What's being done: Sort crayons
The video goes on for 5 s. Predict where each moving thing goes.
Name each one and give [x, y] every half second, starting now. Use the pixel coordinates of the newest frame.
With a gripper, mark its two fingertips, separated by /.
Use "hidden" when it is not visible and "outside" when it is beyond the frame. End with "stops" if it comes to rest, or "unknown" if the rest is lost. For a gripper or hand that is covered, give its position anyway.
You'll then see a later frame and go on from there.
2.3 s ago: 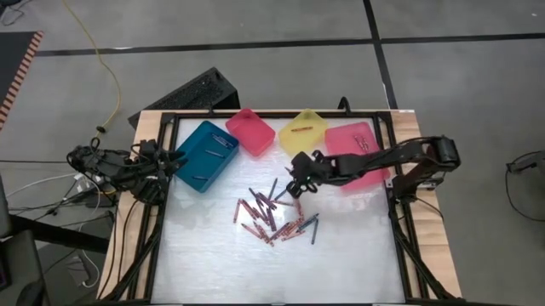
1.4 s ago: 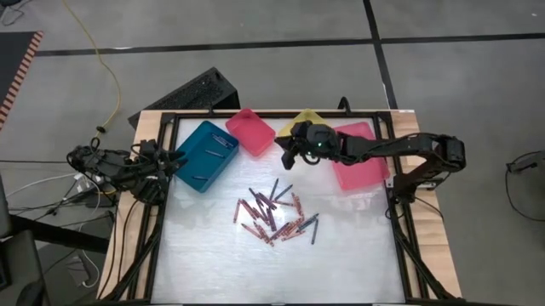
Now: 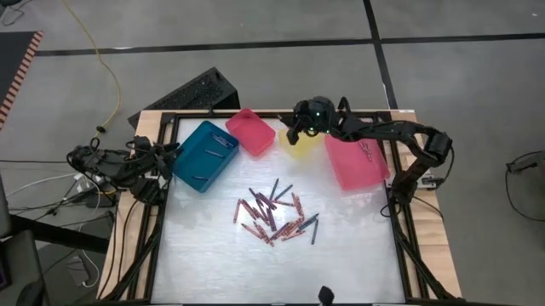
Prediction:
orange crayon: [282, 119] [291, 124] [300, 130] stops
robot's right gripper: [282, 119]/[282, 119] [297, 127]/[297, 127] [299, 128]/[299, 126] [296, 133]/[297, 131] [276, 169]/[276, 167] [261, 184]/[262, 182] [266, 192]/[267, 189] [267, 198]/[268, 195] [261, 192]/[262, 189] [264, 198]/[265, 195] [266, 198]/[267, 195]

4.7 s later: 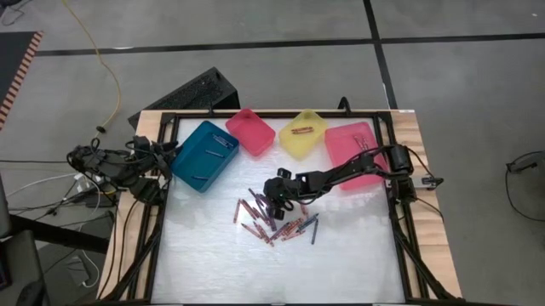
purple crayon: [267, 201] [267, 201] [266, 203] [262, 205] [264, 206] [267, 197] [269, 196] hidden hidden [248, 141] [246, 143]
robot's right gripper: [266, 198]/[267, 195] [266, 198]/[267, 195] [266, 201]/[267, 198] [261, 202]/[262, 199] [264, 208]/[265, 205] [267, 196]/[268, 193] [275, 196]/[275, 195] [252, 178]/[252, 178] [245, 131]/[245, 131] [248, 130]/[248, 130] [247, 127]/[250, 124]

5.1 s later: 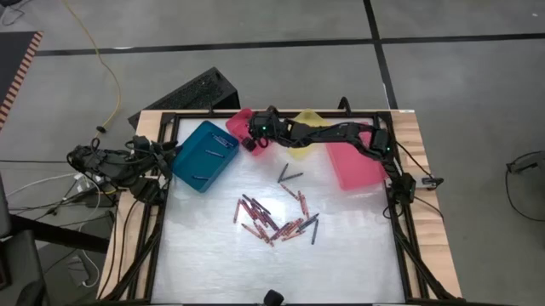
red-orange crayon: [290, 191] [290, 191] [290, 191] [291, 192] [291, 192] [290, 204] hidden hidden hidden hidden hidden
robot's right gripper: [247, 125]/[250, 121] [266, 158]/[267, 153] [283, 180]/[283, 176] [284, 166]/[285, 162] [284, 181]/[285, 176] [256, 197]/[257, 192] [250, 199]/[252, 194] [248, 197]/[250, 193] [246, 194]/[248, 189] [247, 197]/[248, 193] [249, 198]/[250, 194]

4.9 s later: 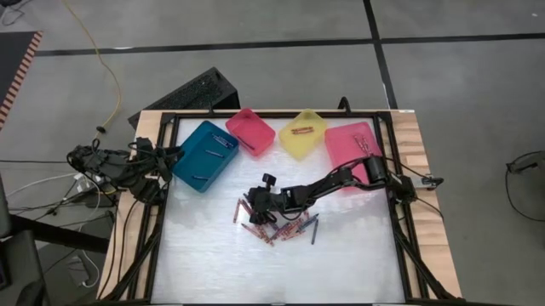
purple crayon: hidden hidden hidden [248, 184] [246, 140] hidden hidden hidden hidden [263, 133] [263, 133]
robot's right gripper: [248, 198]/[250, 194] [251, 198]/[253, 194] [254, 198]/[255, 195] [248, 187]/[248, 187] [240, 136]/[240, 136] [252, 122]/[252, 122] [248, 120]/[252, 117] [269, 167]/[269, 161] [291, 188]/[290, 183] [294, 183]/[293, 178] [290, 181]/[288, 175]

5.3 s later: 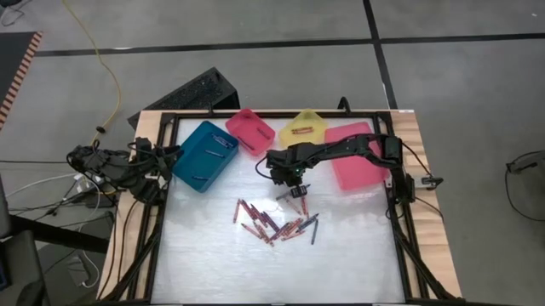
dark violet crayon: hidden hidden [248, 164] hidden hidden [250, 122] [248, 117] [247, 119] [246, 129] [244, 134] [244, 134]
robot's right gripper: [290, 182]/[288, 177] [287, 180]/[287, 179] [263, 176]/[263, 176] [244, 144]/[244, 143] [245, 131]/[245, 130] [247, 124]/[247, 124] [244, 117]/[244, 117] [241, 115]/[241, 115] [247, 119]/[247, 118] [244, 118]/[247, 113] [288, 125]/[288, 118]

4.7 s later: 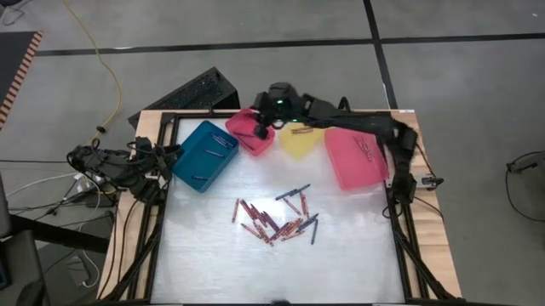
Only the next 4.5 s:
robot's left gripper: [181, 146]/[185, 150] [186, 160]/[184, 167] [187, 162]/[186, 169] [187, 159]/[187, 165] stops
robot's right gripper: [248, 115]/[251, 108] [323, 145]/[323, 137] [322, 176]/[322, 168] [287, 201]/[287, 194] [266, 209]/[266, 202] [267, 217]/[268, 210] [270, 217]/[271, 211] [271, 219]/[273, 213] [277, 213]/[278, 211] [275, 203]/[275, 203]

